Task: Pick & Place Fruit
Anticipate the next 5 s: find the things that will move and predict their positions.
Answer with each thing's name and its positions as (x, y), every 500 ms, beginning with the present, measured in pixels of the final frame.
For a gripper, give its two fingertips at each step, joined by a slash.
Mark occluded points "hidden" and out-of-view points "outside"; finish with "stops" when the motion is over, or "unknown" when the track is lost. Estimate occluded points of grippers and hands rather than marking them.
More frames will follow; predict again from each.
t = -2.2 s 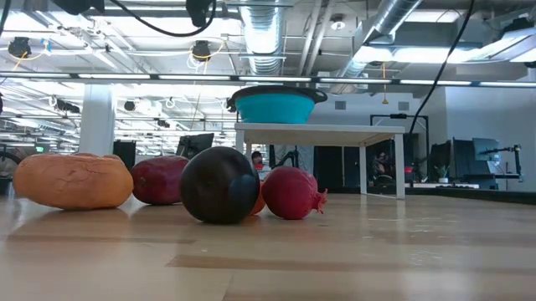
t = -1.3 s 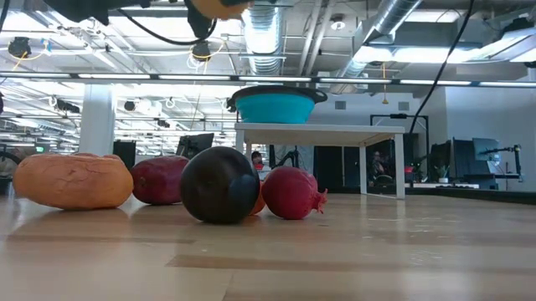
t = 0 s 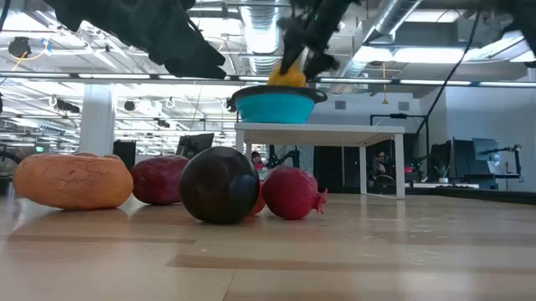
yellow fruit: (287, 80) (285, 86) (282, 92) hidden hidden hidden hidden hidden hidden hidden hidden
robot's left gripper: (226, 75)/(224, 63) (226, 75)/(224, 63) (226, 75)/(224, 63) (226, 75)/(224, 63) (226, 75)/(224, 63) (225, 73)/(221, 59) (218, 76)/(214, 65) (217, 102)/(221, 91) (219, 167)/(232, 167) (225, 175)/(231, 174) (253, 132)/(258, 116)
robot's right gripper: (279, 75)/(295, 87) (267, 90)/(283, 101) (268, 90)/(284, 102) (269, 91)/(286, 104) (265, 90)/(284, 102) (266, 59)/(281, 65) outside (332, 82)/(347, 68) (361, 135)/(391, 126) (307, 141)/(335, 131) (299, 107)/(319, 84)

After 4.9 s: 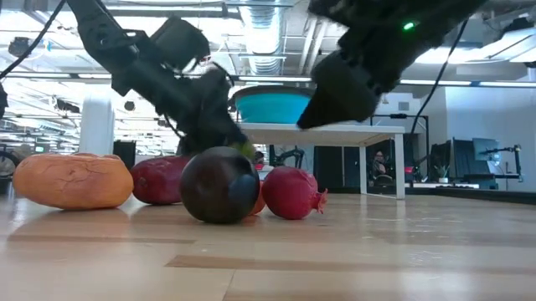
dark mangosteen with green leaves: (232, 156) (241, 94) (250, 33) (249, 61) (258, 131) (266, 175) (268, 185) (268, 184) stops
robot's left gripper: (243, 155)/(249, 143) (259, 59)/(257, 31) (258, 46)/(255, 16) (258, 47)/(252, 10) (250, 64)/(237, 46) (211, 124)/(199, 117) (207, 130)/(196, 123) (209, 128)/(198, 119) (216, 119)/(207, 109) (264, 126)/(257, 122) (274, 177)/(268, 184)
robot's right gripper: (299, 126)/(318, 106) (253, 60)/(280, 40) (239, 57)/(259, 33) (228, 66)/(245, 52) (251, 143)/(265, 150) (256, 173)/(272, 177) (254, 189)/(271, 195) (250, 191)/(269, 199) (253, 153)/(277, 159) (348, 67)/(360, 76) (384, 59)/(399, 71)

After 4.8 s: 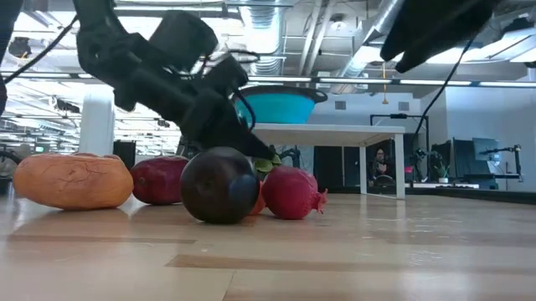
dark mangosteen with green leaves: (265, 181) (263, 180) (262, 132) (260, 11) (257, 69) (255, 95) stops
robot's left gripper: (275, 158)/(274, 160) (280, 183)/(273, 189) (280, 167)/(275, 168) (269, 17)/(274, 5) (261, 86)/(271, 80) (258, 98)/(268, 92) (254, 101)/(268, 94) (248, 63)/(260, 52) (217, 33)/(213, 14) (178, 88)/(160, 69) (181, 96)/(159, 77)
robot's right gripper: (385, 59)/(399, 71) (375, 65)/(392, 74) (373, 66)/(390, 74) (362, 63)/(382, 71) (354, 67)/(376, 73) (353, 66)/(375, 72) (352, 65)/(374, 72) (338, 72)/(358, 74) (331, 123)/(320, 130) (302, 168)/(294, 173) (291, 213)/(290, 211)

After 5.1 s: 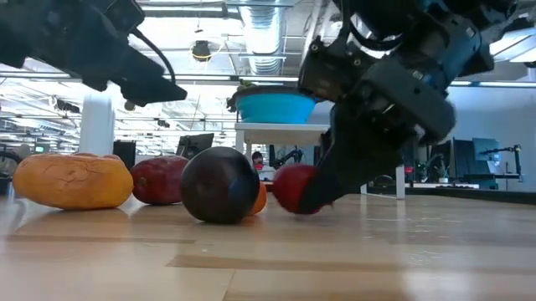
red pomegranate: (301, 189) (292, 105) (279, 72) (272, 66) (272, 58) (274, 49) (275, 43) (274, 43) (271, 39) (273, 33) (275, 26)
robot's left gripper: (188, 96)/(167, 76) (255, 75)/(254, 38) (269, 79)/(275, 45) (273, 83)/(279, 50) (275, 81)/(277, 62) (277, 75)/(278, 51) (280, 56)/(278, 24) (280, 56)/(278, 24) (279, 57)/(277, 23) (280, 57)/(277, 21) (282, 60)/(274, 12)
robot's right gripper: (299, 207)/(296, 206) (288, 109)/(293, 113) (268, 82)/(277, 86) (259, 74)/(269, 79) (262, 81)/(271, 87) (327, 123)/(336, 117) (307, 34)/(320, 36) (277, 43)/(292, 34) (250, 75)/(270, 49) (257, 55)/(273, 37) (260, 41)/(277, 32)

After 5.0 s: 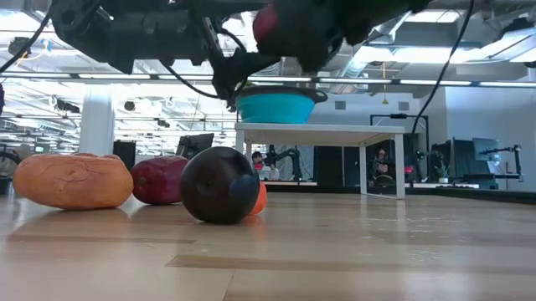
red pomegranate: (275, 26) (295, 7) (305, 29) (301, 73) hidden hidden hidden hidden hidden hidden hidden
dark red mango: (163, 180) (163, 180) (163, 180) (163, 180) (163, 180) (163, 180) (163, 180) (155, 179) (147, 179) (141, 180) (142, 180)
large orange papaya: (73, 181) (73, 181) (73, 181) (73, 181) (73, 181) (73, 181) (73, 181) (62, 181) (51, 181) (46, 181) (46, 181)
robot's left gripper: (282, 60)/(274, 12) (258, 16)/outside (234, 53)/(214, 29) (232, 58)/(211, 31) (232, 58)/(211, 31) (232, 58)/(211, 30) (194, 79)/(168, 60) (184, 127)/(188, 110) (176, 183)/(190, 170) (176, 181)/(188, 169) (143, 162)/(159, 142)
robot's right gripper: (260, 41)/(277, 32) (285, 6)/(296, 13) (298, 41)/(308, 50) (293, 95)/(303, 100) (293, 102)/(305, 107) (286, 88)/(298, 95) (277, 23)/(283, 32) (314, 48)/(326, 56) (344, 74)/(361, 79) (333, 81)/(352, 84) (333, 74)/(353, 78)

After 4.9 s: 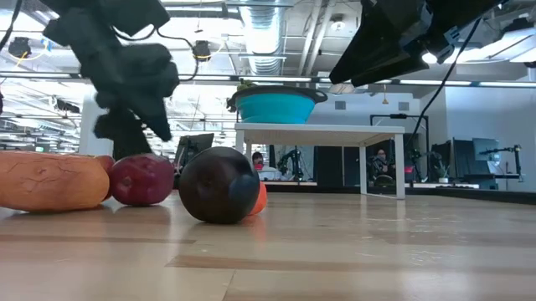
dark red mango: (142, 180) (145, 180) (174, 180) (195, 169) (209, 52) (228, 14) (228, 11) (254, 14) (279, 18) (300, 21) hidden
robot's left gripper: (154, 161)/(169, 142) (139, 179)/(159, 160) (173, 186)/(191, 165) (204, 167)/(208, 155) (221, 50)/(202, 37) (232, 4)/outside (232, 2)/outside (233, 5)/outside outside (221, 22)/outside (225, 35)/(219, 7)
robot's right gripper: (333, 78)/(352, 83) (338, 76)/(357, 79) (342, 95)/(362, 101) (335, 99)/(355, 104) (304, 123)/(327, 123) (223, 39)/(256, 57) (204, 0)/(231, 33) (205, 6)/(224, 31) (228, 75)/(248, 89) (283, 26)/(297, 41) (271, 81)/(287, 86)

